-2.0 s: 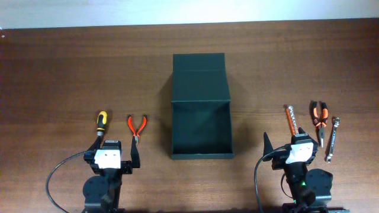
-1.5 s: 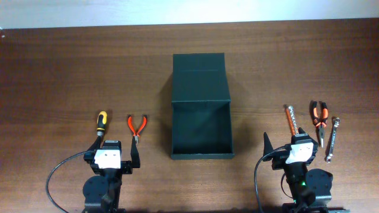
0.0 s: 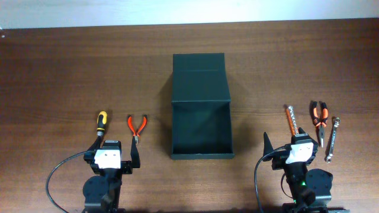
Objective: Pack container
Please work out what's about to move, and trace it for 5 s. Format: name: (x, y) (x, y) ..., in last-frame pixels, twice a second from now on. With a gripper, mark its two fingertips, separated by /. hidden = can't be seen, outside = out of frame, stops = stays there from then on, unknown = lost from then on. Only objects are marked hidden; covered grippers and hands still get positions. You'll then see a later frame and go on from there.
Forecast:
robot's left gripper: (100, 138)/(132, 138) (100, 138)/(132, 138) (100, 138)/(132, 138) (100, 138)/(132, 138) (100, 138)/(132, 138) (100, 138)/(132, 138) (100, 135)/(132, 135) (106, 116)/(137, 117) (109, 115)/(140, 116) stops
robot's right gripper: (267, 134)/(298, 129) (267, 134)/(298, 129) (267, 134)/(298, 129) (267, 134)/(298, 129) (267, 134)/(298, 129) (266, 134)/(298, 129) (274, 124)/(306, 122) (309, 107)/(344, 113) (303, 115)/(333, 119) (288, 118)/(316, 118) (284, 120)/(310, 119)

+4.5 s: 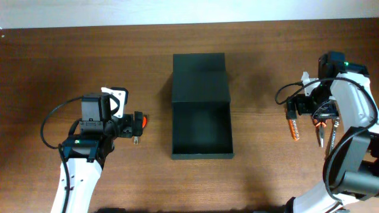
orange socket rail: (293, 123) (293, 123) (293, 123) (294, 121) (297, 118) (260, 102) (233, 98) (221, 113) (208, 117) (211, 130) (212, 129)
robot's right gripper: (288, 118)/(316, 118) (284, 120)/(310, 119) (284, 125)/(305, 122) (293, 124)/(299, 123) (296, 121)/(297, 121) (267, 86)/(267, 86) (242, 96)/(243, 95) (220, 113)/(221, 113) (209, 116)/(209, 115) (213, 131)/(213, 130) (207, 131)/(216, 114)

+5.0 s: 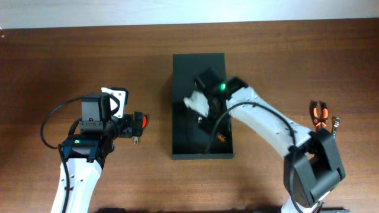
orange and black long-nose pliers: (320, 121) (320, 121) (320, 121) (320, 121) (320, 121) (320, 121) (319, 121) (318, 122) (317, 123) (317, 124) (310, 105)
robot's right gripper: (207, 131)/(216, 114) (296, 70)/(320, 67) (337, 112)/(363, 121) (325, 110)/(352, 114) (305, 108)/(328, 107) (301, 111)/(323, 111) (297, 119)/(318, 118) (302, 118)/(312, 117) (305, 117)/(309, 117) (306, 116)/(307, 116) (301, 102)/(301, 102)

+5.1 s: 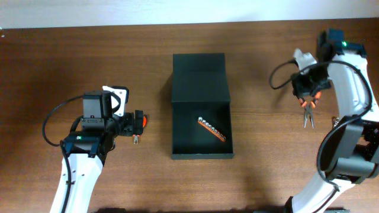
orange and black long-nose pliers: (309, 101) (273, 108) (238, 115) (224, 119) (215, 123) (207, 128) (204, 130) (202, 132) stops
robot's right gripper: (295, 93)/(296, 93) (226, 98)/(226, 98) (216, 112)/(216, 111) (207, 121)/(207, 121) (198, 128)/(198, 128) (195, 131)/(195, 130) (194, 137)/(196, 128) (219, 66)/(244, 49) (356, 84)/outside (354, 137)/outside (333, 139)/(357, 157)

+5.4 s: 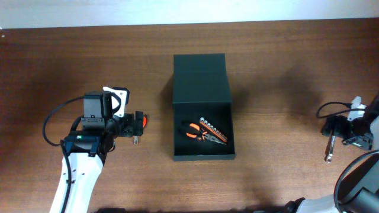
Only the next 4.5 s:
silver wrench: (333, 140) (333, 140) (333, 140) (333, 140) (330, 139) (328, 138) (328, 121) (293, 98) (214, 104) (204, 127)
robot's right gripper: (323, 131)/(350, 141) (312, 144)/(339, 152) (312, 143)/(338, 150) (317, 142)/(334, 147) (321, 143)/(329, 145) (325, 144)/(325, 144) (323, 142)/(324, 142) (300, 81)/(301, 81) (216, 109)/(216, 109) (208, 127)/(208, 127)

